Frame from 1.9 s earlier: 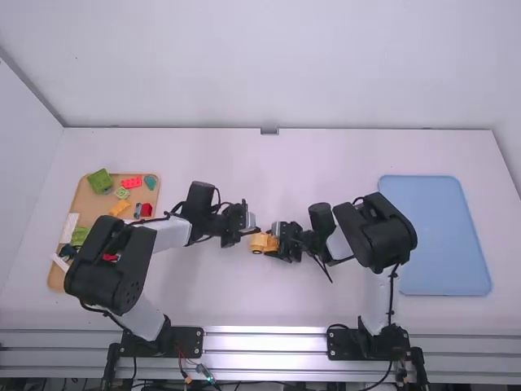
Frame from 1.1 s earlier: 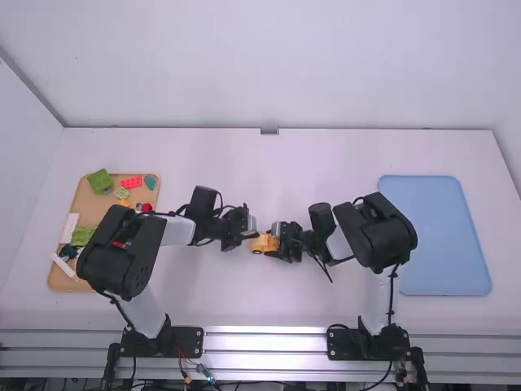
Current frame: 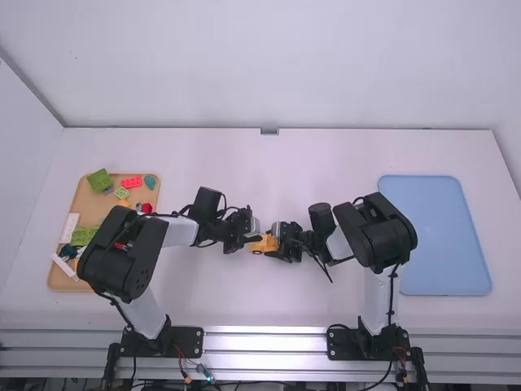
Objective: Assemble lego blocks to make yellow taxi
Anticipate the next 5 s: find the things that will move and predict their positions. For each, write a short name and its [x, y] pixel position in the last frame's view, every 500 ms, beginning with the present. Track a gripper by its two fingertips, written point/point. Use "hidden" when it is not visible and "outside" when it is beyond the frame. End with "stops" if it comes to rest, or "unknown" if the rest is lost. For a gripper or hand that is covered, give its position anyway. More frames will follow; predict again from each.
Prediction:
robot's left gripper: [261, 239]/[261, 239] [260, 240]/[260, 240] [261, 241]/[261, 241] [237, 194]/[244, 223] [193, 175]/[213, 192] [175, 184]/[202, 190] [107, 230]/[135, 211] [59, 255]/[90, 235] [69, 261]/[89, 255] [73, 264]/[87, 260] [75, 269]/[92, 264]
robot's right gripper: [265, 253]/[267, 234] [265, 253]/[266, 234] [265, 253]/[266, 235] [265, 253]/[266, 235] [266, 257]/[269, 229] [276, 252]/[282, 220] [279, 231]/[288, 197] [277, 214]/[288, 180] [283, 203]/[297, 170] [281, 199]/[297, 165] [281, 198]/[296, 165]

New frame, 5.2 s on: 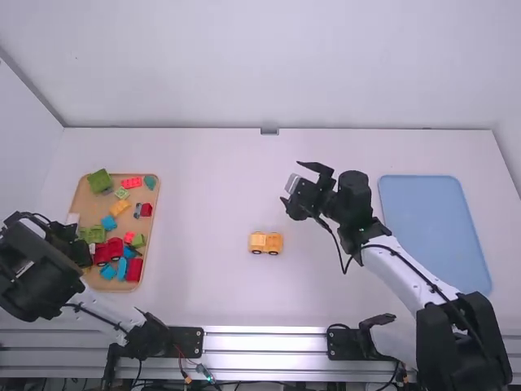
small yellow block: [84, 266] hidden hidden [81, 253] [108, 207] [182, 170] [227, 168] [241, 170] [256, 173] [267, 175] [277, 176]
robot's left gripper: [75, 269]/[92, 265] [75, 273]/[91, 268] [80, 270]/[90, 266] [78, 263]/[87, 258] [89, 208]/[99, 206] [191, 165]/[196, 172] [247, 171]/[249, 180] [254, 171]/[254, 180] [262, 175]/[261, 184] [261, 172]/[261, 181] [262, 162]/[262, 187]
robot's right gripper: [281, 197]/[297, 164] [281, 196]/[297, 163] [281, 196]/[297, 162] [277, 194]/[294, 160] [274, 186]/[295, 153] [263, 187]/[267, 154] [256, 193]/[253, 163] [257, 186]/[256, 160] [255, 181]/[255, 163] [255, 177]/[255, 166] [255, 174]/[255, 164]

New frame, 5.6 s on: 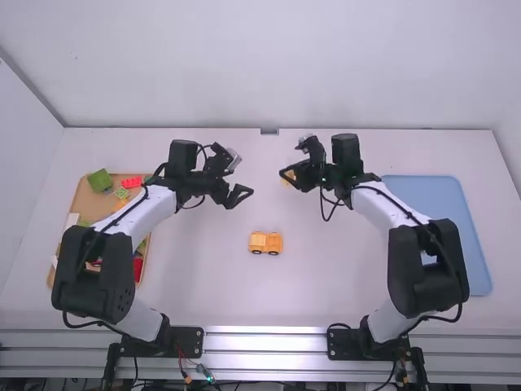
small yellow block: [289, 178] [294, 199] [299, 220] [304, 242] stops
robot's left gripper: [235, 171]/[252, 191] [221, 163]/[243, 182] [217, 163]/[240, 181] [216, 163]/[240, 181] [216, 163]/[240, 181] [216, 161]/[240, 179] [224, 172]/[242, 194] [247, 203]/[248, 236] [250, 215]/[248, 249] stops
robot's right gripper: [279, 172]/[285, 168] [299, 225]/[303, 217] [297, 247]/[298, 239] [294, 245]/[295, 237] [296, 246]/[297, 238] [293, 251]/[296, 221] [295, 227]/[294, 194] [302, 235]/[303, 202] [301, 252]/[304, 220] [305, 256]/[307, 228] [302, 250]/[302, 228]

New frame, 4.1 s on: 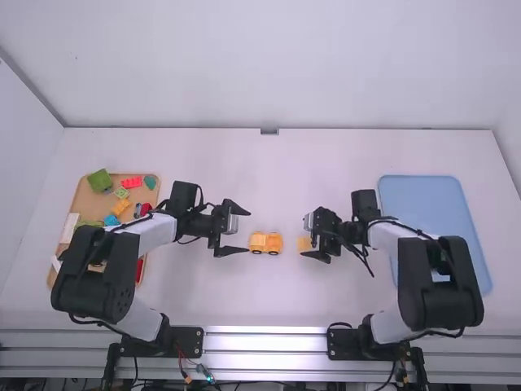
small yellow block: [304, 243] [304, 243] [304, 241] [304, 241] [301, 241] [288, 235] [282, 238] [281, 238] [276, 238] stops
robot's left gripper: [250, 215]/[248, 249] [250, 215]/[249, 249] [251, 214]/[249, 249] [251, 215]/[249, 249] [253, 220]/[252, 252] [264, 226]/[261, 257] [268, 228]/[266, 258] [268, 234]/[267, 252] stops
robot's right gripper: [301, 252]/[303, 220] [306, 255]/[307, 227] [302, 248]/[302, 229] [303, 244]/[303, 237] [302, 245]/[302, 237] [285, 241]/[285, 233] [281, 242]/[281, 234] [281, 240]/[281, 232] [275, 243]/[276, 235] stops

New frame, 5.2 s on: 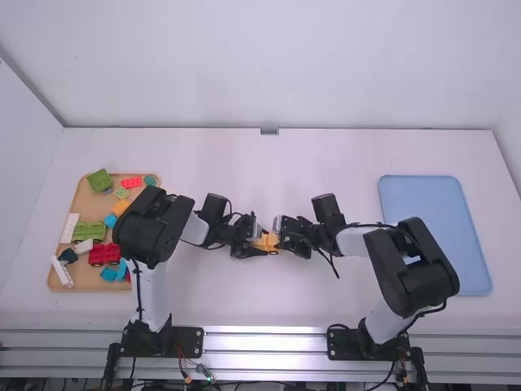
robot's right gripper: [275, 245]/[276, 236] [272, 246]/[272, 238] [271, 246]/[272, 238] [271, 246]/[272, 238] [271, 250]/[272, 234] [271, 248]/[272, 236] [271, 246]/[271, 237] [271, 246]/[272, 237] [266, 243]/[267, 228] [269, 242]/[269, 242] [272, 243]/[272, 243]

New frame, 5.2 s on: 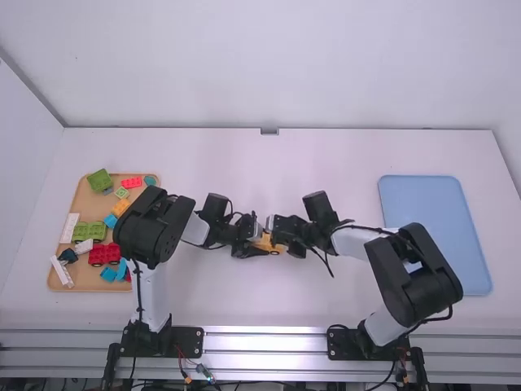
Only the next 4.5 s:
robot's left gripper: [268, 234]/[268, 251] [266, 231]/[266, 248] [268, 231]/[268, 249] [272, 222]/[272, 251] [262, 220]/[265, 246] [144, 186]/[175, 192] [87, 203]/[118, 198] [108, 194]/[131, 204] [108, 201]/[128, 212] [112, 199]/[130, 209]
robot's right gripper: [273, 242]/[273, 242] [268, 235]/[268, 235] [279, 227]/[288, 196] [279, 229]/[288, 198] [279, 229]/[289, 198] [279, 226]/[289, 195] [279, 221]/[289, 190] [279, 218]/[291, 186] stops

